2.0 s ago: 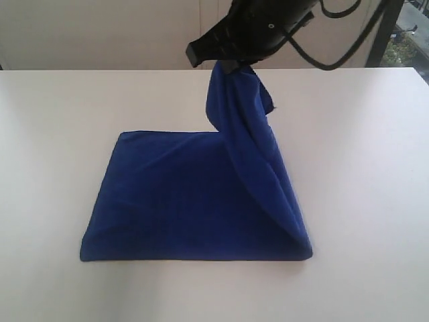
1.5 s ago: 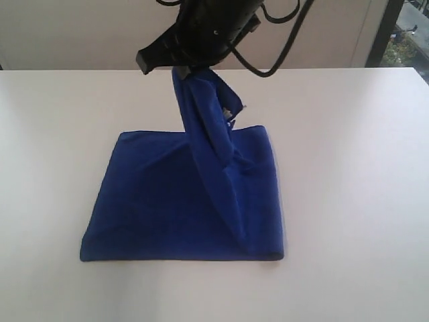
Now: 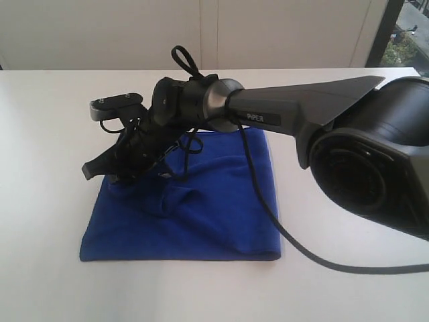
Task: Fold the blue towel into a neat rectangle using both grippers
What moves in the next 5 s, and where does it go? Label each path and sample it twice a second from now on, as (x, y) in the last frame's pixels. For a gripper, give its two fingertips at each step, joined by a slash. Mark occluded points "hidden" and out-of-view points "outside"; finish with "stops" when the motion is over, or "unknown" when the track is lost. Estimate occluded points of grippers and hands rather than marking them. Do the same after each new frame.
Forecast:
blue towel: (184, 198) (184, 198) (184, 197) (184, 197) (184, 197) (188, 196) (203, 199) (213, 203) (213, 205) (214, 205) (234, 207)
robot's right gripper: (110, 178)/(123, 174) (95, 162)/(120, 154) (121, 157)/(131, 151) (193, 138)/(193, 138) (240, 120)/(240, 120) (248, 144)/(248, 144) (277, 155)/(277, 155) (296, 179)/(296, 179) (276, 162)/(276, 162) (246, 154)/(247, 154) (286, 169)/(286, 169)

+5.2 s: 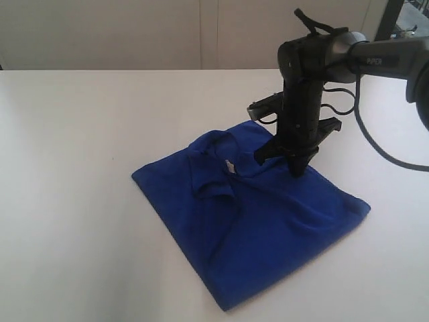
blue towel: (247, 209) (248, 210) (249, 206) (250, 201) (258, 192) (270, 187) stops
robot's left gripper: outside outside outside outside outside outside outside outside outside outside (153, 158)/(155, 158)
robot's right gripper: (297, 179)/(297, 179) (300, 175)/(300, 174) (254, 154)/(254, 154) (250, 164)/(250, 164) (267, 150)/(267, 150) (287, 146)/(287, 146) (285, 134)/(285, 134) (282, 148)/(282, 148) (330, 165)/(330, 165) (351, 177)/(351, 177) (348, 174)/(349, 174)

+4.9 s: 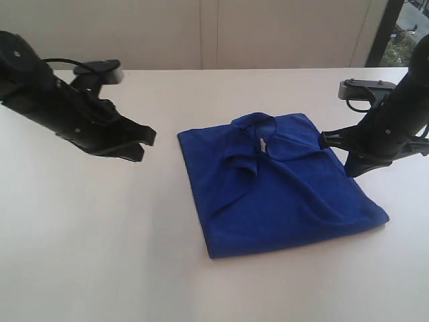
blue towel: (272, 187) (272, 187) (272, 187) (267, 187) (258, 188) (246, 189) (235, 190) (227, 192) (220, 194) stops
robot's left gripper: (137, 153)/(139, 153) (190, 177)/(192, 177) (211, 194)/(213, 194) (205, 201)/(207, 202) (185, 198)/(186, 199) (168, 195)/(170, 197) (158, 196)/(160, 198) (158, 194)/(159, 196) (144, 192)/(145, 194) (155, 144)/(157, 145) (116, 145)/(118, 146)
robot's right gripper: (348, 174)/(349, 174) (348, 173)/(348, 173) (348, 172)/(348, 172) (348, 172)/(348, 172) (348, 172)/(348, 172) (348, 172)/(348, 172) (348, 172)/(348, 172) (342, 167)/(342, 167) (336, 163)/(336, 163) (263, 138)/(263, 139) (215, 140)/(233, 151)

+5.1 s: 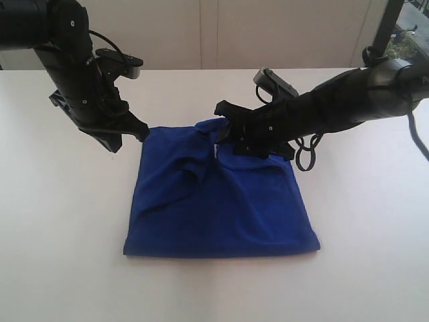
blue towel: (219, 194) (219, 193) (219, 190) (219, 190) (219, 189) (219, 189) (219, 189) (218, 180) (217, 171) (216, 167) (215, 172)
robot's left gripper: (116, 146)/(118, 146) (116, 145)/(119, 146) (177, 130)/(179, 131) (195, 141)/(199, 155) (197, 146)/(198, 169) (198, 141)/(200, 163) (200, 156)/(200, 158) (165, 100)/(167, 101) (151, 102)/(153, 103) (132, 99)/(135, 100) (130, 97)/(132, 97)
robot's right gripper: (216, 141)/(233, 152) (223, 136)/(224, 136) (261, 127)/(262, 127) (265, 127)/(266, 128) (269, 123)/(269, 123) (269, 123)/(269, 123) (269, 123)/(269, 123) (276, 105)/(276, 105) (280, 78)/(281, 77) (290, 72)/(291, 71) (303, 92)/(303, 91)

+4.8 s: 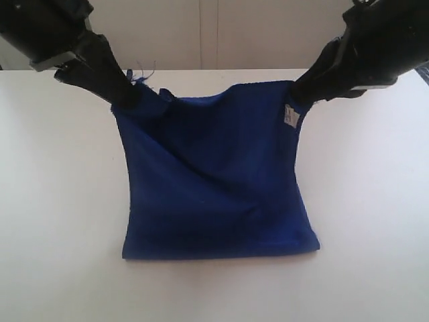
blue towel: (214, 171) (216, 173) (222, 177) (223, 189) (224, 191) (226, 191) (239, 211) (226, 205) (221, 191) (219, 180) (217, 178)
robot's left gripper: (129, 102)/(131, 102) (130, 91)/(133, 91) (131, 114)/(133, 114) (116, 155)/(118, 155) (126, 152)/(128, 152) (129, 123)/(131, 123) (127, 141)/(130, 141) (121, 124)/(124, 125) (129, 107)/(132, 107) (134, 94)/(137, 94) (133, 85)/(135, 85)
robot's right gripper: (294, 94)/(295, 93) (318, 93)/(318, 93) (339, 80)/(339, 79) (349, 90)/(349, 89) (347, 134)/(348, 133) (349, 122)/(350, 121) (396, 138)/(397, 138) (343, 127)/(344, 127) (318, 105)/(319, 104) (301, 83)/(302, 83) (294, 77)/(295, 77)

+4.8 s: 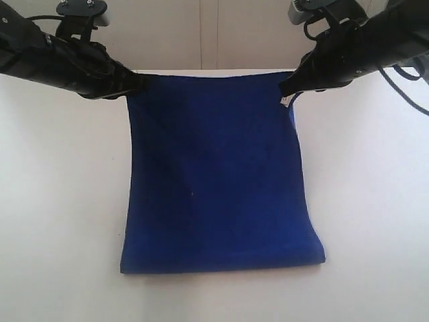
blue towel: (217, 176) (217, 180) (216, 186) (217, 191) (215, 185) (215, 183) (216, 183) (216, 184) (215, 185) stops
robot's left gripper: (135, 87)/(138, 87) (138, 97)/(140, 97) (141, 105)/(143, 105) (142, 120)/(144, 120) (147, 110)/(149, 110) (149, 116)/(151, 116) (150, 110)/(152, 110) (151, 110)/(153, 110) (143, 109)/(158, 110) (136, 106)/(164, 108) (124, 104)/(152, 104)
robot's right gripper: (295, 83)/(296, 82) (292, 95)/(292, 95) (289, 112)/(290, 112) (286, 117)/(286, 117) (287, 112)/(288, 112) (288, 111)/(288, 111) (289, 116)/(290, 116) (290, 112)/(292, 111) (288, 112)/(297, 108) (285, 119)/(295, 115) (283, 115)/(293, 112)

